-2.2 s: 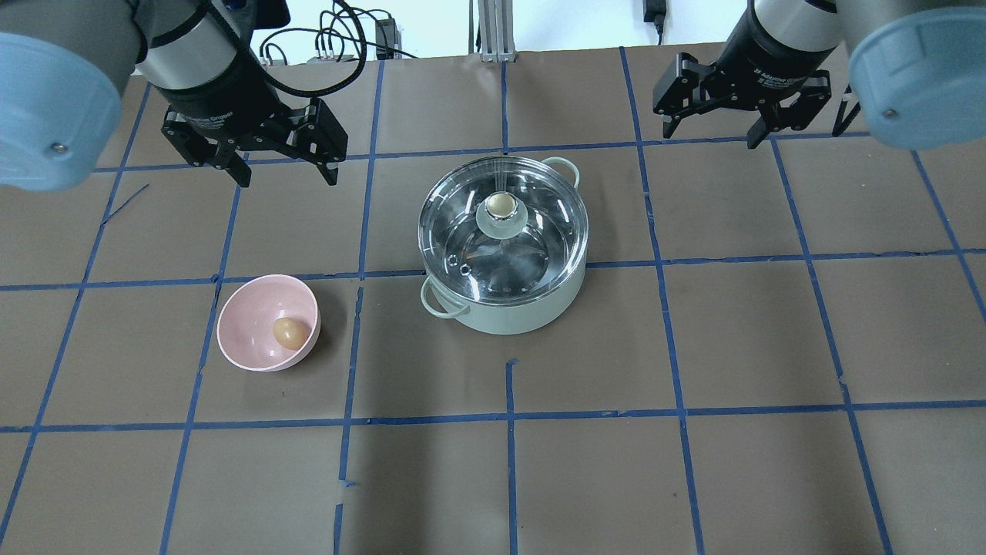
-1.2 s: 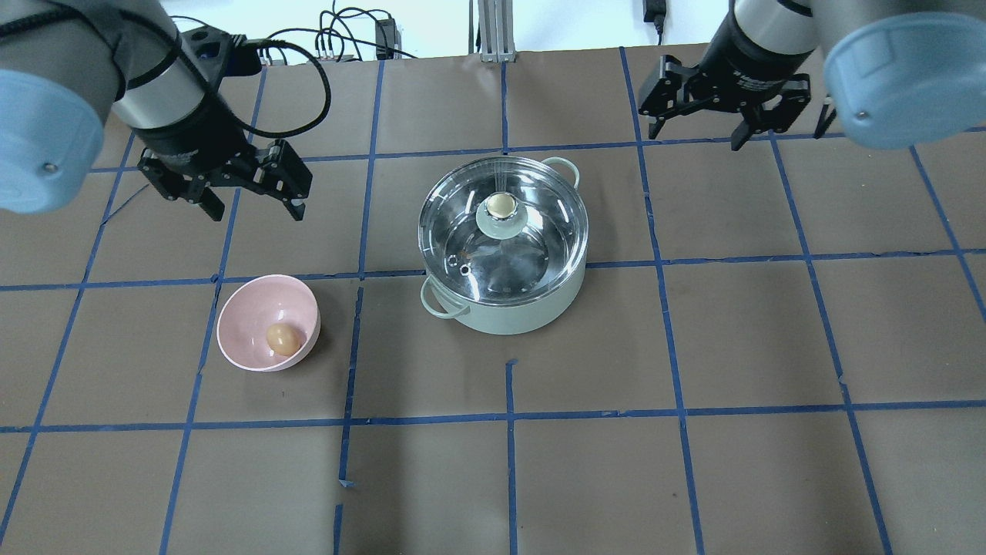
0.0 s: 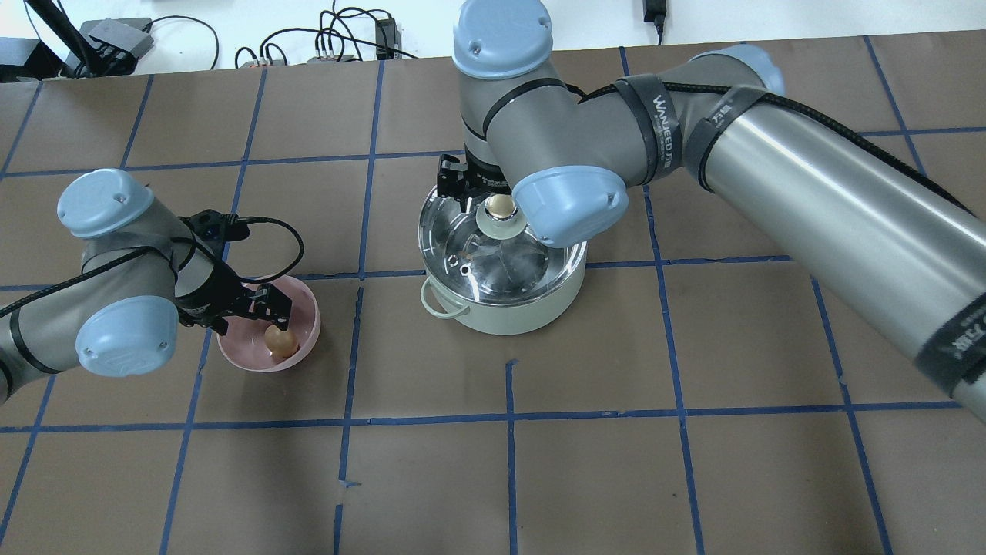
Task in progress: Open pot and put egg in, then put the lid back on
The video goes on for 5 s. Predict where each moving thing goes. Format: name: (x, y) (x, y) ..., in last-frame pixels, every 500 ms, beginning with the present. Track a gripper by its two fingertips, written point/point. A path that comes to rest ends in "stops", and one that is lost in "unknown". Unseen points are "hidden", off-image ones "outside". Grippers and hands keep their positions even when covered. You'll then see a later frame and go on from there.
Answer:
brown egg: (280, 339) (279, 338) (279, 338) (276, 340) (273, 343) (273, 345) (276, 343) (275, 341) (272, 333) (277, 305) (332, 245)
glass pot lid: (502, 230) (502, 230) (501, 230) (553, 205) (618, 174) (675, 153) (704, 152) stops
robot's left gripper: (231, 332)/(287, 328) (242, 334)/(297, 328) (243, 335)/(298, 329) (248, 339)/(303, 333) (255, 340)/(306, 334) (270, 340)/(299, 337) (272, 338)/(297, 336) (272, 338)/(296, 335) (269, 329)/(294, 327) (260, 305)/(286, 304) (329, 231)/(359, 230)
robot's right gripper: (469, 207)/(534, 214) (471, 213)/(530, 219) (486, 214)/(519, 217) (505, 190)/(540, 193) (608, 137)/(647, 142) (678, 131)/(720, 135) (691, 131)/(732, 135) stops

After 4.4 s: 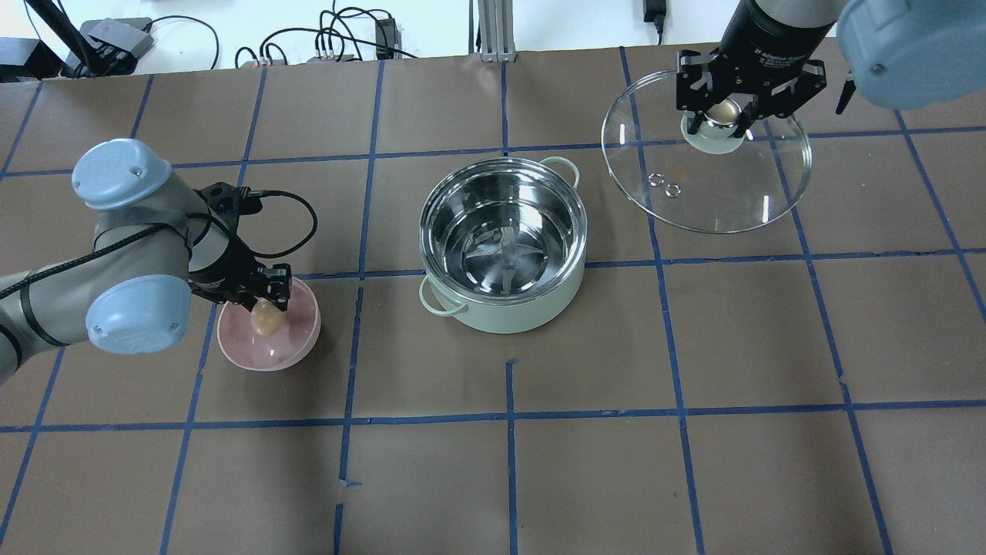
brown egg: (267, 318) (320, 252) (391, 239) (465, 233) (479, 233) (468, 235) (459, 237) stops
glass pot lid: (707, 150) (710, 151) (711, 153) (712, 155) (691, 160) (660, 167) (622, 179) (555, 207) (508, 228) stops
robot's left gripper: (262, 311)/(288, 309) (304, 248)/(332, 247) (443, 203)/(473, 203) (481, 221)/(508, 221) (450, 216)/(506, 219) (325, 219)/(400, 223) (226, 216)/(310, 215) (227, 200)/(309, 197) stops
robot's right gripper: (694, 129)/(735, 133) (696, 130)/(738, 134) (698, 132)/(739, 135) (698, 134)/(739, 137) (697, 134)/(739, 137) (684, 133)/(725, 136) (597, 160)/(636, 164) (517, 200)/(554, 205) (489, 209)/(525, 213) (489, 218)/(524, 221) (489, 218)/(523, 220)

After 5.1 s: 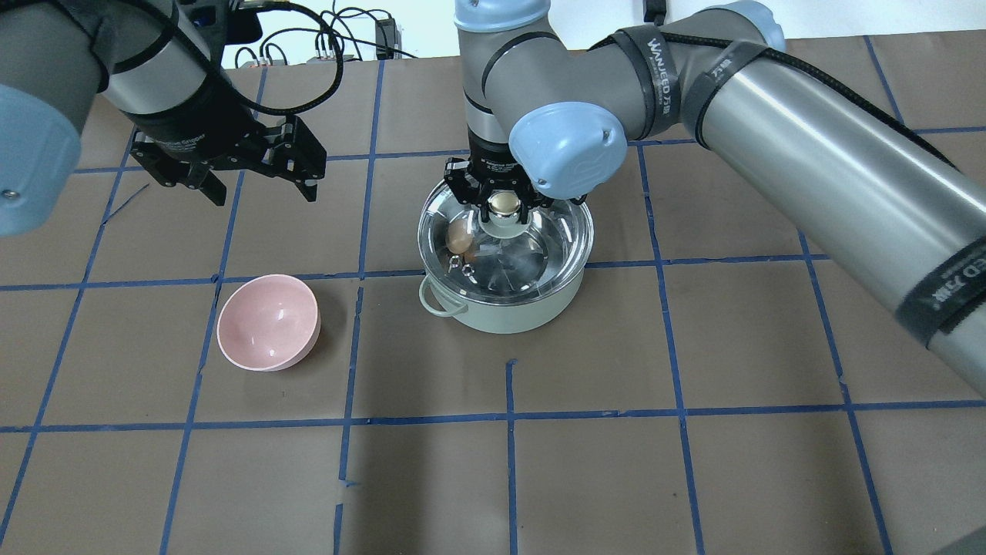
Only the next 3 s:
robot's right gripper: (489, 218)/(523, 220) (488, 216)/(522, 218) (487, 214)/(521, 216) (481, 209)/(524, 212) (489, 194)/(543, 196) (624, 130)/(700, 134) (695, 110)/(778, 122)

